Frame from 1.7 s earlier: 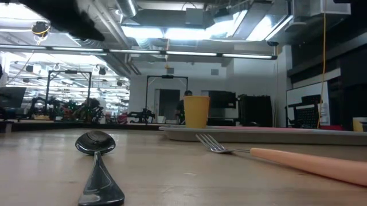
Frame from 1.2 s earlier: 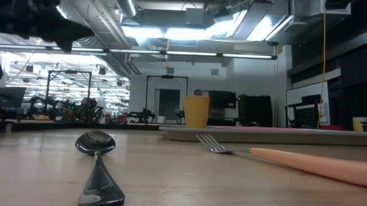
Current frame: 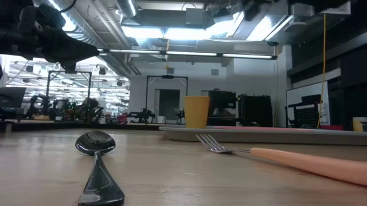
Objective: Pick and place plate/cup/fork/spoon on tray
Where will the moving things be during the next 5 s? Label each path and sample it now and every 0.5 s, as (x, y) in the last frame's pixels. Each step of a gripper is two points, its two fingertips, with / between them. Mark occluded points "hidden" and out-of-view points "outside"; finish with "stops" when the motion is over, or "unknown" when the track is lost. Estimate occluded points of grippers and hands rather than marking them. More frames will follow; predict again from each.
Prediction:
metal spoon: (99, 168) (99, 168) (99, 168) (99, 168) (99, 168) (99, 168) (99, 168) (99, 168) (99, 168) (103, 167) (122, 162)
robot's right gripper: outside (175, 41)/(174, 47) (161, 26)/(159, 38) outside outside outside (63, 50)/(107, 77) (52, 117)/(105, 133) (64, 123)/(115, 136) (76, 154)/(127, 160) (105, 171)/(132, 171)

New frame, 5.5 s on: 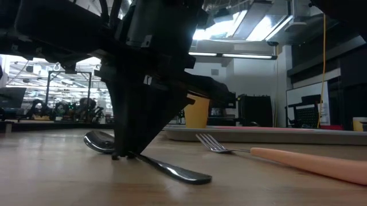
metal spoon: (142, 157) (141, 137) (163, 96) (179, 85) (178, 96) (177, 107) hidden hidden hidden hidden hidden
robot's right gripper: (123, 169)/(134, 169) (126, 141)/(127, 141) (151, 86)/(151, 86) (172, 78)/(172, 78) (173, 92)/(173, 92) (175, 114)/(175, 114) (176, 127)/(177, 127) (179, 126)/(181, 126) (181, 126)/(184, 126) (178, 126)/(187, 126) (175, 69)/(187, 70)

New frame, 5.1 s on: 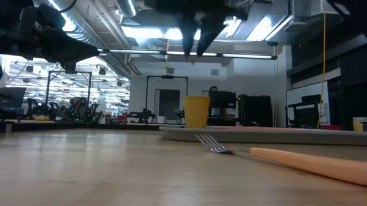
fork with orange handle: (295, 160) (295, 160) (295, 160) (295, 160) (295, 160) (295, 160) (295, 160) (295, 160) (295, 160) (297, 159) (278, 141)
robot's right gripper: (184, 54)/(195, 55) outside (190, 23)/(204, 26) (203, 64)/(215, 63) (213, 105)/(227, 106) (229, 108)/(245, 111) (232, 98)/(250, 101) (244, 118)/(265, 119) (255, 154)/(275, 152) (260, 157)/(267, 156) (245, 147)/(251, 146)

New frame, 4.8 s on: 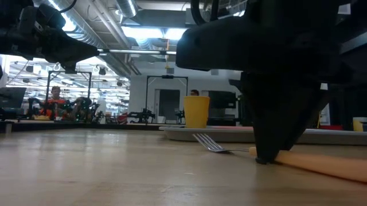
fork with orange handle: (294, 159) (254, 113) (247, 96) (229, 99) (208, 113) (211, 126) (210, 128) hidden hidden hidden hidden
robot's right gripper: (255, 156)/(261, 155) (215, 105)/(222, 105) (222, 87)/(228, 87) (216, 96)/(221, 96) (198, 108)/(202, 108) (200, 126)/(203, 126) (199, 124)/(205, 124) (197, 122)/(205, 123) (194, 117)/(204, 118) (166, 71)/(174, 75) (159, 62)/(162, 65)

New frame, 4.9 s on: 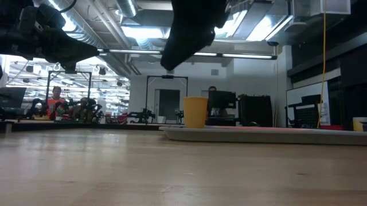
robot's right gripper: (160, 56)/(163, 60) (202, 71)/(201, 75) (268, 85)/(263, 86) (283, 74)/(278, 80) (282, 41)/(277, 47) (287, 25)/(281, 31) (300, 18)/(293, 26) (304, 39)/(296, 45) stops

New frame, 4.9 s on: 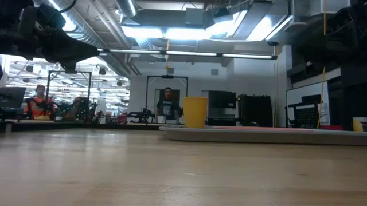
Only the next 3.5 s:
robot's left gripper: (98, 51)/(97, 50) (98, 51)/(97, 50) (98, 51)/(97, 50) (98, 51)/(97, 50) (98, 51)/(97, 50) (93, 46)/(91, 46) (90, 48)/(87, 46) (90, 48)/(87, 47)

